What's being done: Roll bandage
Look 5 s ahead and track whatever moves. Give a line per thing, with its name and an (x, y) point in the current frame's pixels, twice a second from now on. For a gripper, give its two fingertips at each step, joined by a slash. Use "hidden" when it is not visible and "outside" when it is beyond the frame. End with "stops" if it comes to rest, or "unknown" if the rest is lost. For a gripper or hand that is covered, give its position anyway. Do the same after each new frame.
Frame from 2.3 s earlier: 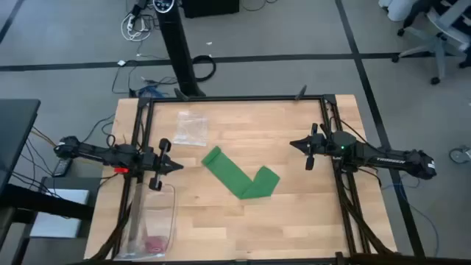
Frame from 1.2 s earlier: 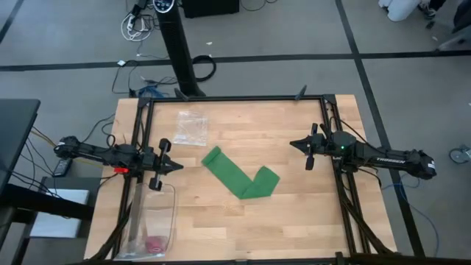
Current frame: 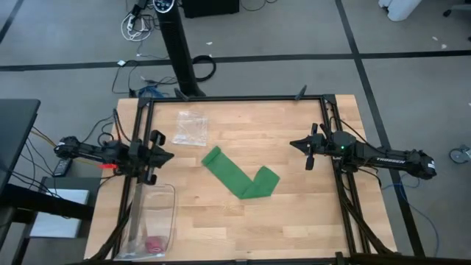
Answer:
robot's left gripper: (174, 156)/(174, 157) (180, 147)/(180, 147) (208, 157)/(208, 157) (239, 165)/(239, 166) (256, 164)/(256, 166) (264, 163)/(264, 166) (262, 164)/(262, 167) (263, 167)/(263, 170) (265, 170)/(265, 170) (271, 180)/(271, 180) (269, 172)/(269, 173)

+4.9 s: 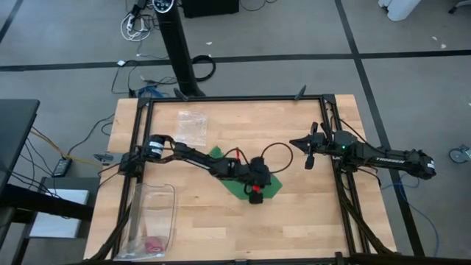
green bandage: (241, 177) (241, 177) (241, 177) (241, 176) (241, 176) (240, 180) (237, 188) (236, 192) stops
robot's left gripper: (271, 181)/(271, 181) (268, 170)/(269, 173) (267, 168)/(268, 172) (269, 171)/(270, 175) (271, 177)/(271, 177) (276, 192)/(276, 192) (266, 226)/(266, 226) (265, 243)/(265, 250) (258, 236)/(259, 242) (260, 234)/(260, 236) (260, 239)/(260, 241)

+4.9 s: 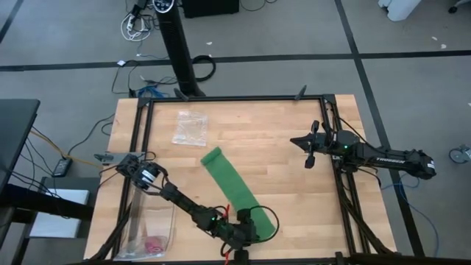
clear plastic bag with pink item: (149, 222) (149, 222) (149, 222) (149, 222) (149, 222) (151, 220) (155, 215) (159, 211) stops
robot's left gripper: (260, 238)/(259, 240) (261, 241)/(261, 244) (259, 235)/(259, 238) (258, 233)/(258, 233) (265, 219)/(265, 219) (225, 184)/(225, 184) (203, 176)/(203, 177) (202, 168)/(206, 168) (207, 164)/(212, 165) (208, 162)/(213, 163) (204, 165)/(210, 167)
robot's right gripper: (290, 140)/(290, 140) (290, 140)/(290, 140) (290, 141)/(290, 141) (292, 154)/(292, 154) (289, 161)/(289, 160) (287, 162)/(285, 158) (284, 163)/(283, 158) stops

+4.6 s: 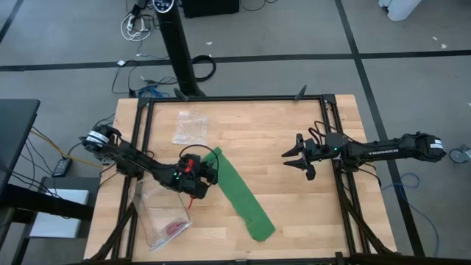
green bandage: (238, 194) (238, 194) (238, 194) (239, 194) (238, 191) (241, 179) (243, 174) (242, 175) (241, 178) stops
robot's left gripper: (208, 162)/(213, 163) (203, 166)/(209, 167) (203, 162)/(208, 163) (205, 158)/(210, 159) (208, 152)/(211, 153) (225, 147)/(225, 147) (226, 139)/(226, 139) (225, 143)/(225, 143) (227, 145)/(227, 146) (227, 148)/(227, 148) (227, 160)/(227, 160)
robot's right gripper: (283, 163)/(282, 156) (283, 163)/(282, 156) (284, 164)/(282, 157) (284, 164)/(282, 157) (284, 164)/(282, 157) (284, 165)/(282, 159) (281, 184)/(279, 178) (270, 212)/(268, 204) (258, 222)/(257, 215) (256, 222)/(256, 222) (254, 208)/(254, 208)

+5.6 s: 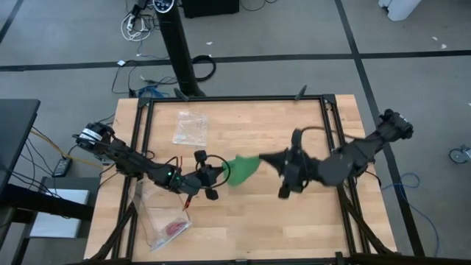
green bandage: (241, 169) (241, 142) (241, 134) (240, 159) (238, 184) (240, 175) (239, 157) (238, 146) (237, 145) (237, 148) (238, 156)
robot's left gripper: (226, 167)/(226, 167) (226, 166)/(226, 166) (227, 172)/(227, 172) (232, 183)/(232, 183) (235, 186)/(235, 186) (228, 173)/(228, 174) (223, 150)/(223, 151) (222, 142)/(222, 142) (220, 137)/(220, 137) (218, 129)/(218, 129) (215, 141)/(215, 141)
robot's right gripper: (261, 156)/(261, 156) (254, 119)/(254, 119) (251, 96)/(251, 96) (246, 87)/(246, 86) (241, 106)/(244, 96) (261, 141)/(260, 132) (262, 163)/(259, 152) (251, 164)/(251, 153) (247, 163)/(247, 158) (251, 179)/(251, 179) (256, 182)/(256, 182)

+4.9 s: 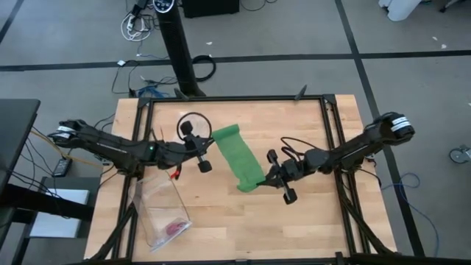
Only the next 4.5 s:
green bandage: (238, 158) (235, 150) (237, 148) (239, 148) (242, 160) (243, 173) (240, 165) (242, 157) (247, 152) (249, 148)
robot's left gripper: (216, 138)/(216, 138) (220, 150)/(220, 150) (232, 166)/(232, 166) (234, 175)/(234, 175) (235, 178)/(235, 178) (232, 174)/(232, 174) (229, 164)/(229, 164) (231, 157)/(231, 157) (234, 152)/(234, 152) (235, 147)/(235, 148)
robot's right gripper: (257, 184)/(257, 184) (246, 156)/(246, 156) (238, 128)/(238, 128) (234, 124)/(235, 121) (234, 132)/(238, 121) (244, 140)/(246, 127) (259, 155)/(258, 146) (260, 162)/(257, 151) stops

